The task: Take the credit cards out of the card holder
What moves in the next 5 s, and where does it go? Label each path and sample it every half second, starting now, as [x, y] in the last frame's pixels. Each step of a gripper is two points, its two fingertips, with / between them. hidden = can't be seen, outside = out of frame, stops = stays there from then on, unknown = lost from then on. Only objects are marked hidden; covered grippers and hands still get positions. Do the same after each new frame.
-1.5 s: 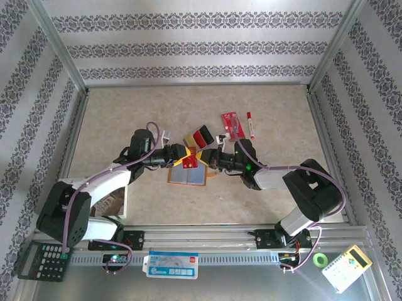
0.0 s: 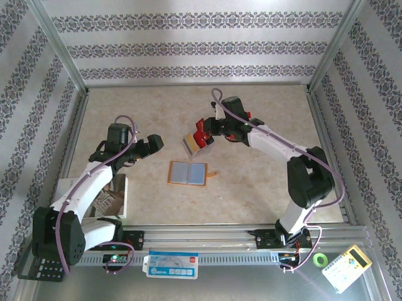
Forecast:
red credit card: [202, 129] [202, 132] [201, 136] stops
robot's right gripper: [203, 125]/[203, 125] [202, 129]/[202, 129] [202, 129]/[202, 129] [201, 128]/[207, 127] [196, 154]/[208, 155] [188, 172]/[199, 173] [192, 172]/[203, 174] [175, 170]/[188, 169] [175, 170]/[189, 168] [175, 172]/[190, 170] [178, 171]/[190, 170]

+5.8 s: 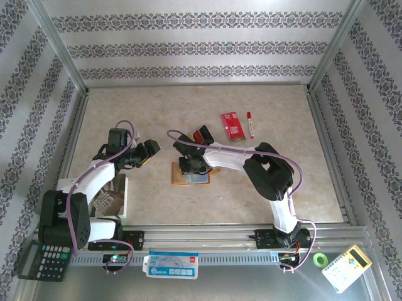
robot's left gripper: [150, 155]/[159, 147] [172, 166]/[175, 163] [176, 168]/[178, 167] [176, 168]/[178, 167] [175, 164]/[179, 161] [171, 167]/[175, 164] [173, 170]/[176, 168] stops
robot's right gripper: [185, 169]/[189, 169] [185, 169]/[188, 169] [185, 169]/[190, 168] [202, 161]/[210, 162] [196, 155]/[204, 156] [187, 164]/[190, 165] [185, 168]/[187, 169] stops

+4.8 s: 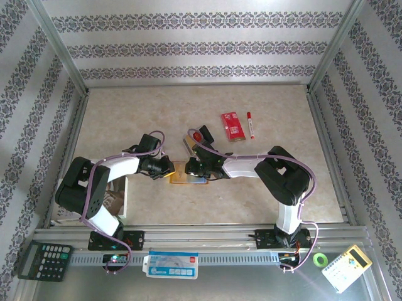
gold credit card: [179, 172] [179, 172] [179, 172] [180, 173] [182, 174] [184, 174] [184, 174] [185, 173] [195, 171] [192, 158] [190, 146]
robot's left gripper: [173, 171]/[174, 170] [173, 171]/[174, 170] [173, 171]/[174, 170] [170, 171]/[173, 169] [177, 169]/[180, 168] [176, 172]/[179, 171] [176, 171]/[179, 170] [176, 171]/[179, 170] [173, 170]/[178, 168] [173, 154]/[182, 148] [184, 147]/[189, 141]
robot's right gripper: [186, 170]/[187, 170] [185, 170]/[187, 170] [185, 170]/[186, 171] [187, 170]/[187, 170] [188, 171]/[189, 171] [190, 172]/[190, 172] [188, 171]/[191, 172] [188, 171]/[190, 172] [199, 168]/[199, 168] [202, 153]/[202, 153] [195, 143]/[195, 143]

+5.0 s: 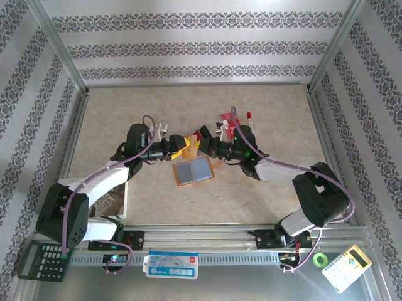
gold credit card: [190, 147] [189, 140] [189, 139] [194, 134] [194, 140] [193, 141] stops
robot's left gripper: [184, 147]/[189, 141] [188, 140]/[188, 140] [178, 144]/[181, 140] [154, 160]/[165, 150] [151, 161]/[166, 151] [151, 161]/[166, 151] [151, 162]/[166, 152] [151, 163]/[166, 153] stops
robot's right gripper: [195, 144]/[195, 144] [193, 137]/[193, 138] [192, 136]/[193, 136] [198, 126]/[198, 126] [195, 135]/[195, 135] [194, 134]/[194, 134] [196, 136]/[203, 136] [194, 160]/[208, 158] [183, 170]/[197, 167] [185, 174]/[199, 171] [190, 175]/[202, 173]

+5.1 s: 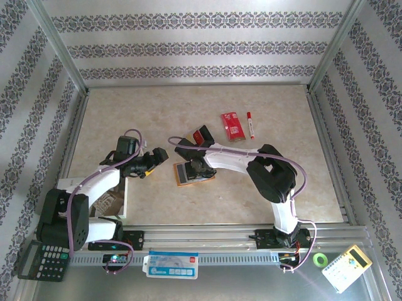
robot's left gripper: [154, 166]/[167, 156] [169, 166]/[176, 160] [178, 169]/[183, 165] [175, 171]/[181, 167] [182, 167]/[186, 164] [200, 167]/[205, 165] [187, 155]/[194, 151] [164, 165]/[171, 159] [168, 166]/[173, 161] [172, 169]/[176, 166] [176, 170]/[178, 168]
robot's right gripper: [192, 175]/[202, 173] [190, 175]/[196, 175] [191, 175]/[195, 174] [201, 167]/[207, 167] [206, 160]/[212, 160] [207, 159]/[213, 159] [204, 158]/[210, 159] [184, 165]/[190, 165] [187, 167]/[193, 168] [190, 168]/[195, 171] [187, 165]/[190, 166]

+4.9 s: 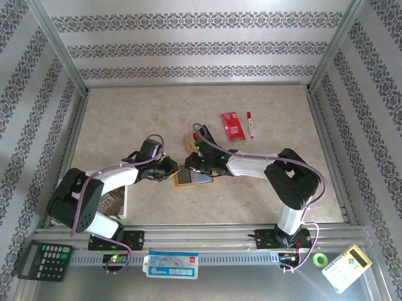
robot's right gripper: [186, 164]/[189, 165] [189, 166]/[192, 167] [190, 169]/[191, 169] [189, 168]/[191, 169] [189, 168]/[191, 168] [187, 168]/[189, 168] [189, 169]/[191, 170] [188, 170]/[189, 170] [192, 171]/[192, 171] [192, 171]/[194, 171] [188, 170]/[191, 172]

